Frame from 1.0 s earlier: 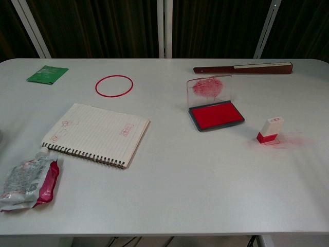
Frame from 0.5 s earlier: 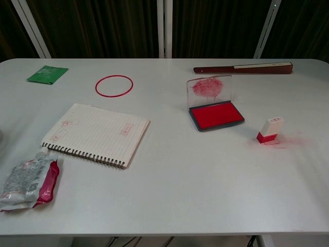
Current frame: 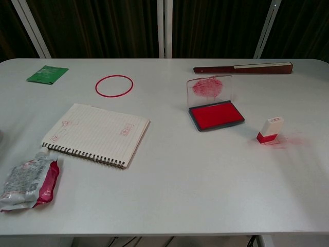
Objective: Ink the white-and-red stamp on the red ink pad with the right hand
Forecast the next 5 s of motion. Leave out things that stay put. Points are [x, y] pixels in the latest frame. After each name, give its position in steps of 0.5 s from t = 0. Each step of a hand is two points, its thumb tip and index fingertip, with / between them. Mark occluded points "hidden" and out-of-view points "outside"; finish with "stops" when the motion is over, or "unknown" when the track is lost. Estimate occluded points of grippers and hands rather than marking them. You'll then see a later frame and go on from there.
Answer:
white-and-red stamp: [270, 130] [270, 130] [270, 130] [270, 130] [270, 130] [270, 130] [269, 129] [268, 128] [260, 107] [229, 101] [225, 105]
right robot hand: outside [315, 131]/[282, 84] [290, 135]/[264, 99] [275, 135]/[258, 112] [271, 133]/[262, 119] [270, 131]/[265, 121] [270, 131]/[266, 121] [268, 130]/[265, 121] [260, 109]/[257, 99] [228, 102]/[224, 92] [224, 106]/[220, 97]

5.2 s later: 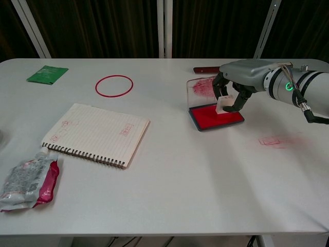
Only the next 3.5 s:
white-and-red stamp: [225, 108] [224, 107] [231, 104] [264, 111] [274, 127] [274, 130] stops
right robot hand: [223, 109]/[218, 99] [223, 108]/[218, 99] [229, 105]/[225, 96] [264, 113]/[260, 103] [274, 129]/[270, 120] [274, 132]/[269, 123] [275, 133]/[261, 114] [277, 133]/[251, 103]

